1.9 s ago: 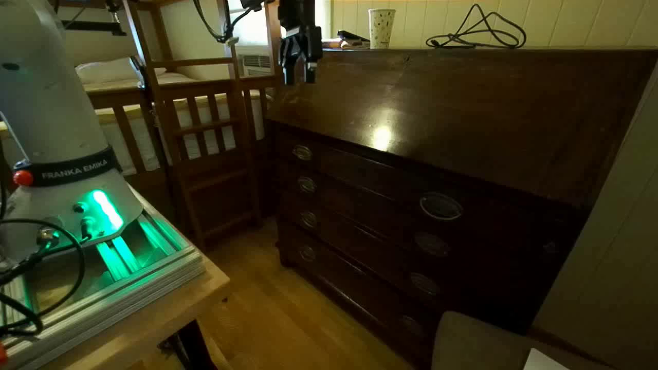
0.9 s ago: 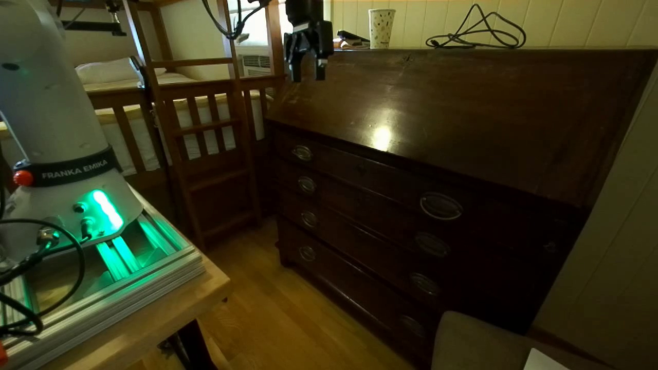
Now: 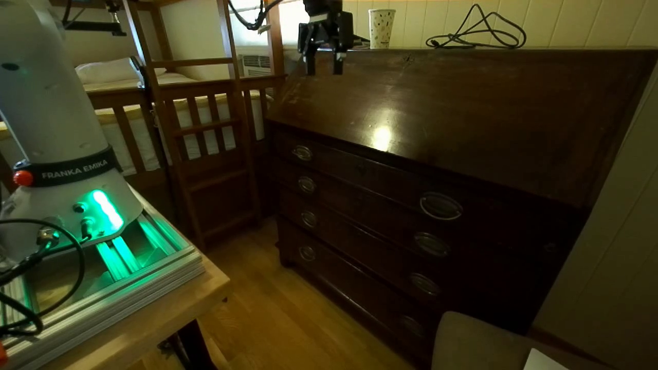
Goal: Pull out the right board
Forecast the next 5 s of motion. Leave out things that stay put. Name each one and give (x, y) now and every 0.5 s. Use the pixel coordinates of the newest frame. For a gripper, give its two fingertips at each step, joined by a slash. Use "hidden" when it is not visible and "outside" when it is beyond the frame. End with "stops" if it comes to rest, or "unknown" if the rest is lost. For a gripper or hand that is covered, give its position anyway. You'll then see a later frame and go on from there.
black two-finger gripper: (311, 75)/(338, 74) (364, 67)/(403, 70) (384, 69)/(429, 71) (395, 74)/(444, 79) (427, 83)/(487, 91) (486, 105)/(565, 107) (497, 128)/(575, 136) (506, 173)/(588, 200) (517, 201)/(608, 230) (523, 213)/(620, 242) (512, 224)/(607, 255)

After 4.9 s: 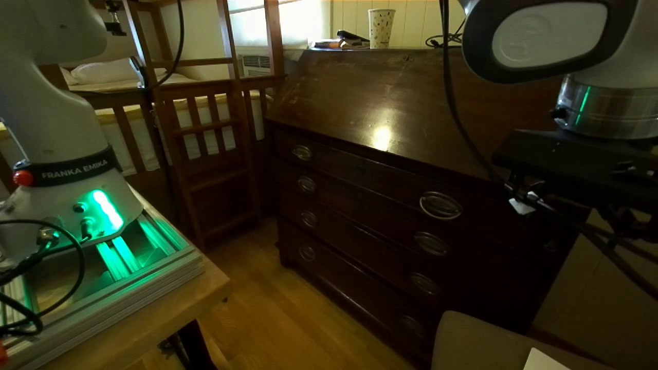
black two-finger gripper: (513, 223)/(609, 253) (506, 233)/(596, 268) (503, 236)/(590, 270) (501, 238)/(587, 271) (501, 236)/(582, 267) (502, 240)/(581, 272) (499, 241)/(573, 269) (496, 242)/(564, 265) (504, 245)/(574, 269) (507, 247)/(577, 272) (508, 249)/(576, 272)

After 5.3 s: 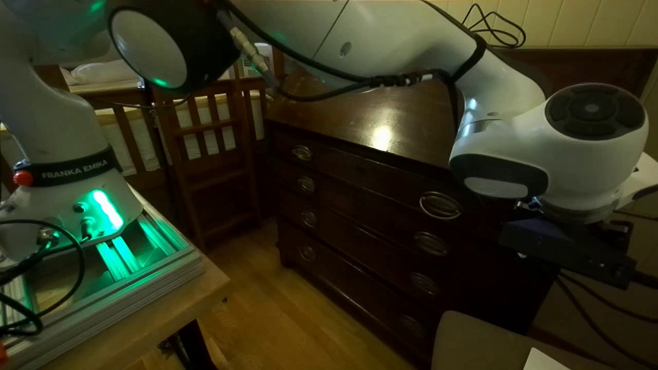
black two-finger gripper: (513, 250)/(579, 272) (519, 253)/(583, 277) (512, 251)/(572, 275) (521, 252)/(562, 269) (538, 257)/(551, 263) (542, 266)/(553, 270) (559, 284)/(571, 289) (617, 328)/(630, 334) (619, 281)/(631, 286) (586, 253)/(614, 263) (546, 232)/(602, 250)

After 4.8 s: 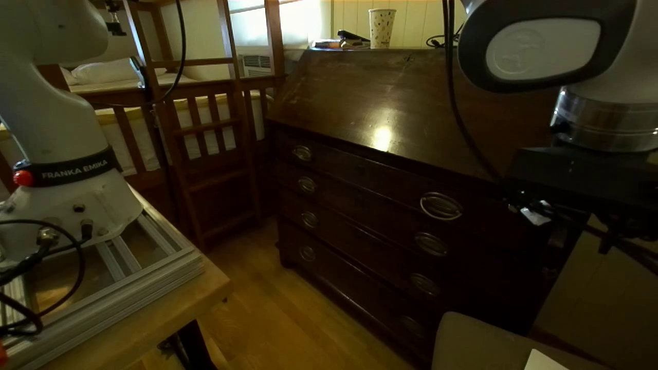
dark wooden support board with knob: (553, 253) (553, 253) (553, 253) (553, 253) (553, 253) (553, 253) (553, 253) (552, 254) (551, 256) (549, 263) (544, 276)
black two-finger gripper: (563, 238)/(602, 253) (522, 223)/(601, 245) (512, 214)/(586, 230) (514, 224)/(585, 242) (516, 233)/(584, 252) (523, 241)/(579, 257) (540, 255)/(562, 262) (545, 264)/(555, 267) (544, 270)/(554, 274) (541, 280)/(553, 284) (528, 307)/(539, 312)

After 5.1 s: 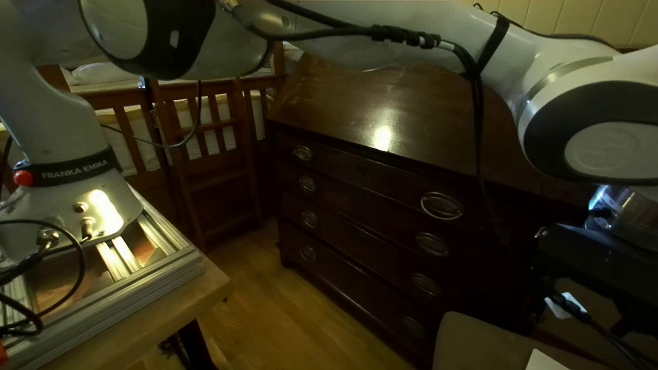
black two-finger gripper: (523, 316)/(535, 321) (532, 291)/(544, 296) (547, 243)/(559, 247) (538, 241)/(566, 250) (530, 245)/(589, 266) (524, 252)/(592, 278) (523, 253)/(591, 277) (520, 258)/(589, 283) (526, 264)/(598, 291) (531, 275)/(600, 296) (527, 285)/(564, 298)

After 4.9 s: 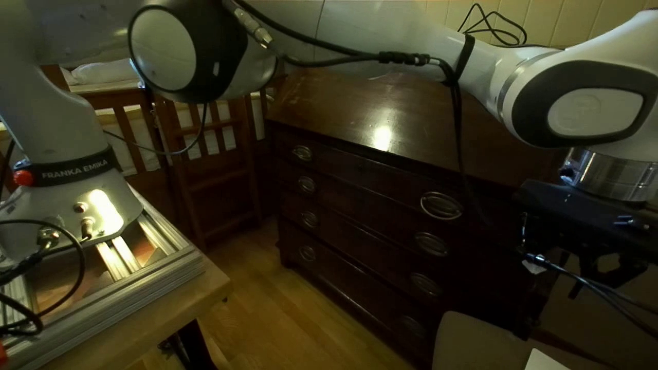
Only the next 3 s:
black two-finger gripper: (523, 282)/(571, 298) (535, 293)/(547, 298) (533, 296)/(546, 302) (533, 299)/(545, 304) (539, 292)/(554, 300) (545, 285)/(562, 296) (550, 280)/(569, 293)

